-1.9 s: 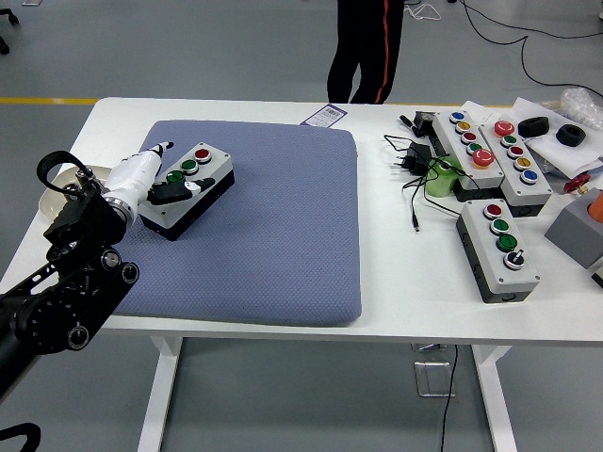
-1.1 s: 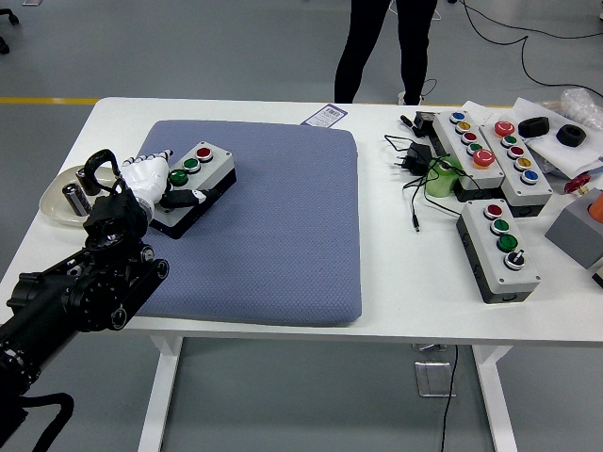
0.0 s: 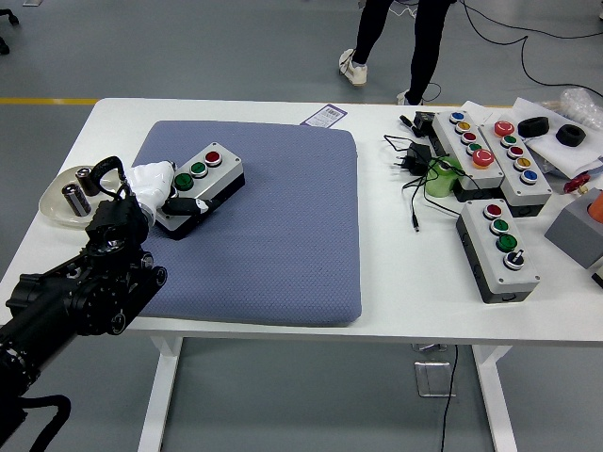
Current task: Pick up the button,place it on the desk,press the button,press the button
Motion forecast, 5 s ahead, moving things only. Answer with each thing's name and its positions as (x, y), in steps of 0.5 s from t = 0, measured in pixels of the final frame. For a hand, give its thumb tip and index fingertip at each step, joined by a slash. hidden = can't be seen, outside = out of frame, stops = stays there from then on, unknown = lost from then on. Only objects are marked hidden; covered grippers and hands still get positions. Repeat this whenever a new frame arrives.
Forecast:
grey push-button box: (198, 190) (215, 186) (225, 190) (229, 192) (229, 192) (229, 192) (226, 191) (228, 195) (242, 197) (250, 199) (248, 197)
white five-fingered robot hand: (219, 202)/(176, 167) (233, 199)/(191, 160) (245, 156)/(207, 141) (256, 157)/(223, 127) (266, 185)/(234, 135) (264, 200)/(226, 151) (253, 205)/(214, 163) (247, 209)/(215, 171) (259, 211)/(229, 169) (267, 215)/(242, 168) (264, 216)/(246, 165)

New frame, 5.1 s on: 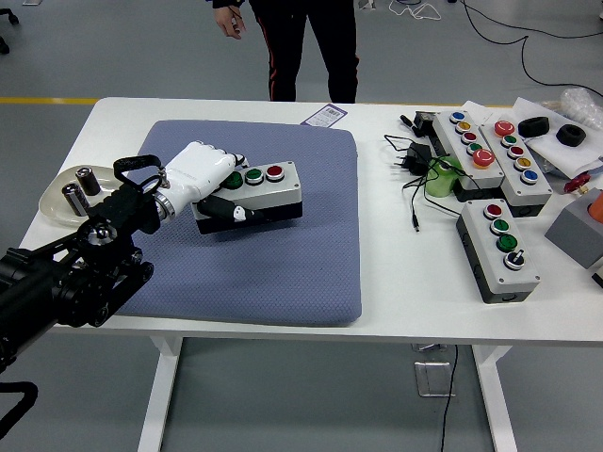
grey push-button box: (247, 197) (237, 207) (228, 217) (222, 221) stops
white five-fingered robot hand: (263, 216)/(247, 164) (250, 229)/(242, 174) (241, 239)/(236, 181) (235, 240)/(238, 174) (269, 183)/(258, 97) (270, 181)/(247, 156) (272, 207)/(249, 188) (275, 220)/(253, 199) (270, 225)/(248, 200) (261, 218)/(239, 196) (253, 226)/(232, 201)
human hand on the left: (244, 29)/(239, 39) (243, 34)/(239, 40) (275, 32)/(271, 38) (285, 29)/(281, 36) (273, 42)/(269, 49) (257, 45)/(253, 53) (265, 44)/(261, 52) (279, 39)/(275, 47) (285, 35)/(281, 43) (283, 34)/(278, 43) (262, 36)/(256, 46)

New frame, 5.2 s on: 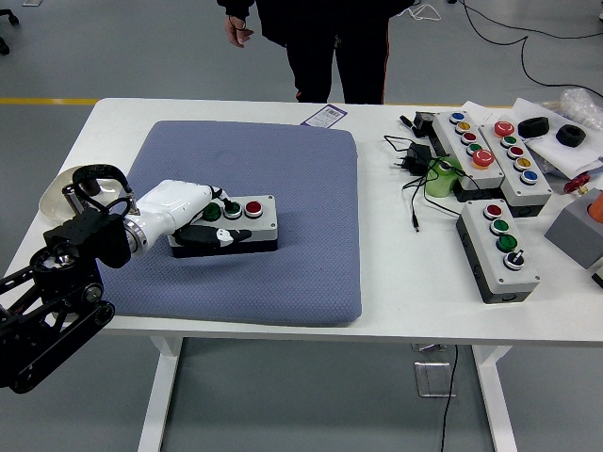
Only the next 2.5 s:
grey push-button box: (222, 226) (220, 221) (220, 221) (220, 220) (200, 170) (187, 179)
white five-fingered robot hand: (251, 234)/(230, 206) (240, 142)/(222, 122) (113, 61)/(104, 47) (22, 77)/(24, 87) (34, 75)/(36, 87) (41, 82)/(43, 92)
human hand on the left: (249, 38)/(242, 47) (238, 52)/(233, 50) (243, 47)/(237, 41) outside (253, 33)/(250, 27) (221, 21)/(219, 16)
human hand on the right: outside outside (297, 135)/(314, 169) (266, 187)/(258, 227) (217, 124)/(236, 153) (199, 132)/(221, 158)

